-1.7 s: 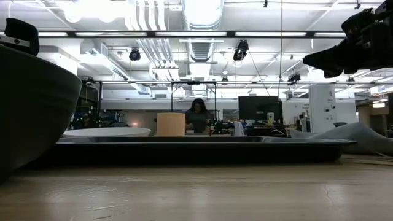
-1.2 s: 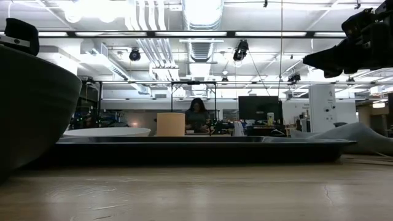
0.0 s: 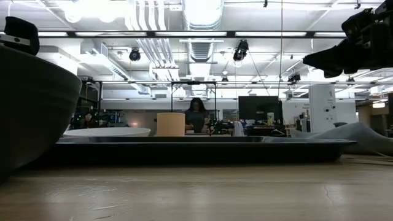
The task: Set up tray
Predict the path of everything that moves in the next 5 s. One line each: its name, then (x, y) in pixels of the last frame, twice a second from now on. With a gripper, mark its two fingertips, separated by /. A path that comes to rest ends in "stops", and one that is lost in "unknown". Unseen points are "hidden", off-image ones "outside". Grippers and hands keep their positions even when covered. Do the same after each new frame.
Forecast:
robot's left gripper: outside outside outside outside outside (145, 35)/(146, 33) (157, 60)/(159, 59) (168, 61)/(172, 60) (171, 77)/(176, 77) (171, 93)/(175, 94) (172, 108)/(176, 110)

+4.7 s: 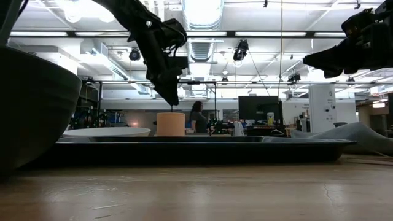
tan cup: (171, 126) (171, 126) (168, 126) (169, 117) (174, 108) (171, 109) (143, 99) (123, 109) (110, 117) (106, 122) (106, 124)
robot's left gripper: (172, 99)/(175, 100) (171, 111)/(175, 113) (173, 113)/(173, 113) (174, 103)/(174, 103) (180, 88)/(180, 88) (173, 89)/(173, 89) (144, 75)/(144, 75) (121, 89)/(121, 89) (115, 95)/(115, 95) (110, 102)/(110, 102) (112, 103)/(112, 103)

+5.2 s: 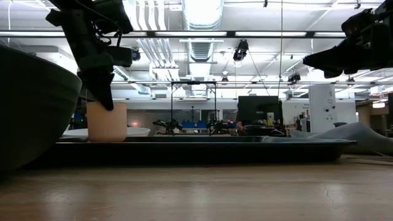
white plate: (106, 134) (106, 134) (106, 134) (106, 134) (106, 134) (106, 134) (106, 134) (106, 134) (106, 134) (112, 134) (130, 131)
robot's left gripper: (113, 101)/(113, 101) (113, 102)/(113, 102) (116, 99)/(116, 98) (127, 81)/(128, 80) (128, 82)/(131, 83) (141, 96)/(146, 98) (149, 111)/(153, 114) (144, 120)/(149, 123) (144, 125)/(149, 127) (142, 130)/(146, 132) (146, 130)/(146, 130)

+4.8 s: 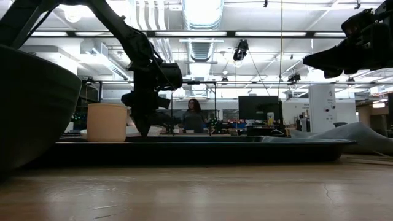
white plate: (121, 133) (143, 127) (169, 116) (192, 107) (186, 117) (176, 120) (157, 123) (134, 126) (123, 127) (120, 128) (117, 128)
dark green bowl: (18, 112) (18, 112) (18, 112) (18, 112) (18, 112) (18, 112) (14, 111) (9, 111) stops
robot's left gripper: (144, 131)/(144, 131) (160, 120)/(160, 120) (188, 96)/(188, 96) (198, 83)/(198, 83) (181, 87)/(181, 87) (157, 82)/(157, 82) (129, 98)/(129, 98) (97, 100)/(97, 100) (90, 101)/(90, 101) (86, 102)/(86, 102) (90, 103)/(90, 103)

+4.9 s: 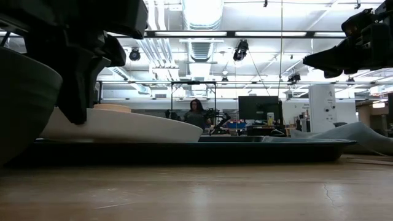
white plate: (118, 128) (114, 129) (111, 133) (117, 141) stops
dark green bowl: (7, 110) (6, 110) (4, 110) (2, 110) (2, 110) (2, 110) (4, 110) (4, 107) (8, 94) (28, 68) (57, 58)
robot's left gripper: (90, 103)/(90, 103) (80, 105)/(80, 105) (80, 105)/(75, 105) (80, 84)/(72, 83) (83, 56)/(74, 53) (60, 50)/(45, 46) (51, 71)/(36, 69) (38, 93)/(20, 91) (32, 85)/(31, 85) (73, 54)/(73, 54) (113, 55)/(113, 55)

